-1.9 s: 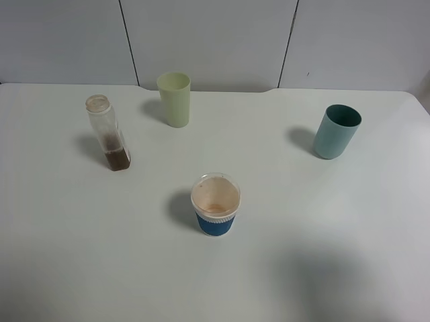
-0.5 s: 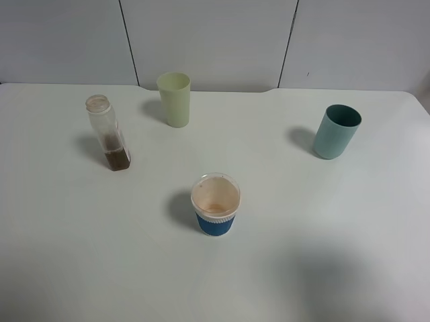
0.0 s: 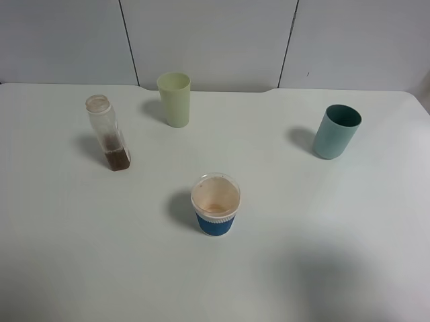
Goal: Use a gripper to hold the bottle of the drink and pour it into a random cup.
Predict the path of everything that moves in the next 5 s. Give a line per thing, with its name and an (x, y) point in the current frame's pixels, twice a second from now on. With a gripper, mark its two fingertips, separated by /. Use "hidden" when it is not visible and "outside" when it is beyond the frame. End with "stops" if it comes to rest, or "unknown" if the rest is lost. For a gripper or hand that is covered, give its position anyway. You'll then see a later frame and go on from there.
black robot gripper: outside outside outside outside outside outside outside (27, 138)/(26, 130) (47, 144)/(46, 137) (87, 156)/(86, 150) (117, 162)/(113, 152)

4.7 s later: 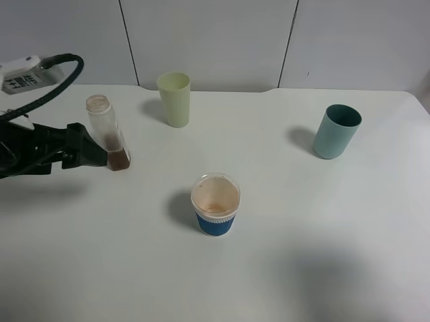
clear drink bottle with pink label: (109, 134) (109, 134) (109, 134) (109, 134) (109, 134) (109, 134) (109, 134) (109, 133) (110, 133) (112, 127) (113, 114)
black robot gripper: (107, 161)/(105, 154) (123, 162)/(117, 151) (140, 163)/(128, 148) (142, 156)/(114, 137) (141, 147)/(103, 133) (140, 144)/(100, 131) (138, 142)/(98, 130) (140, 146)/(104, 133) (143, 150)/(111, 137) (142, 153)/(116, 136) (137, 150)/(119, 128)

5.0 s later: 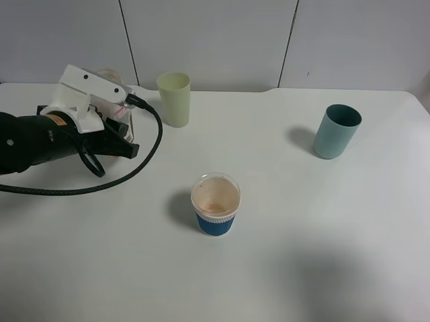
clear drink bottle with pink label: (114, 113) (98, 81) (83, 49) (76, 33) (91, 43) (102, 47) (112, 53) (123, 54) (127, 52) (129, 51) (132, 55)
black robot gripper: (137, 150)/(120, 127) (126, 119)/(105, 93) (115, 88)/(90, 59) (111, 72)/(83, 41) (122, 78)/(96, 47) (131, 81)/(105, 47) (140, 88)/(114, 48) (149, 90)/(123, 44) (149, 92)/(116, 30) (147, 90)/(102, 7) (146, 92)/(103, 12)

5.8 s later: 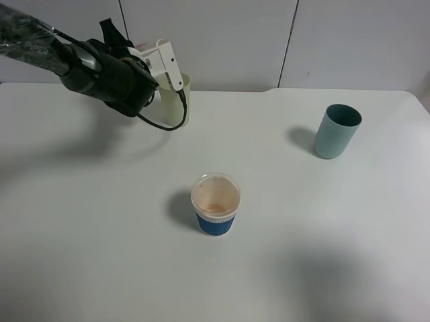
clear drink bottle with pink label: (135, 60) (135, 60) (135, 61) (134, 59) (134, 57) (133, 57) (127, 59) (137, 58) (137, 53) (133, 51) (133, 49)
black robot gripper: (144, 93)/(106, 21) (142, 93)/(106, 23) (138, 94)/(107, 26) (134, 92)/(105, 25) (133, 90)/(105, 23) (133, 90)/(104, 23) (130, 92)/(98, 26) (137, 90)/(108, 23) (134, 86)/(109, 18) (129, 83)/(105, 16) (128, 82)/(107, 14)

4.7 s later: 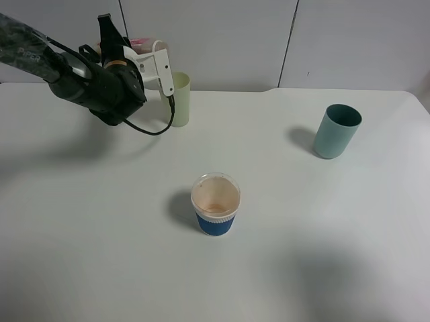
clear drink bottle with pink label: (132, 50) (134, 49) (136, 48) (136, 48) (136, 48) (136, 47) (136, 45) (136, 44) (134, 42) (135, 41) (135, 38)
black robot gripper: (128, 82)/(104, 15) (128, 81)/(108, 13) (128, 80)/(111, 12) (128, 80)/(114, 12) (127, 79)/(114, 11) (126, 78)/(116, 10) (126, 77)/(118, 9) (125, 75)/(118, 8) (124, 74)/(118, 6) (123, 72)/(121, 5) (122, 68)/(124, 3)

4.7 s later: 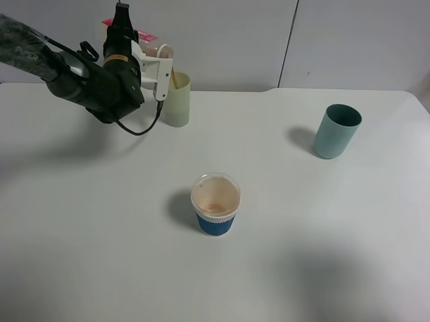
clear drink bottle with pink label: (135, 40) (135, 35) (137, 31) (138, 29) (133, 34) (121, 42) (117, 39) (127, 21) (126, 14) (120, 40) (113, 67)
black robot gripper: (123, 71)/(122, 4) (122, 66)/(125, 1) (122, 62)/(128, 0) (123, 59)/(131, 0) (121, 65)/(121, 1) (124, 80)/(97, 2) (136, 84)/(94, 11) (150, 62)/(127, 26) (152, 49)/(128, 18) (146, 67)/(120, 42) (139, 88)/(111, 68)

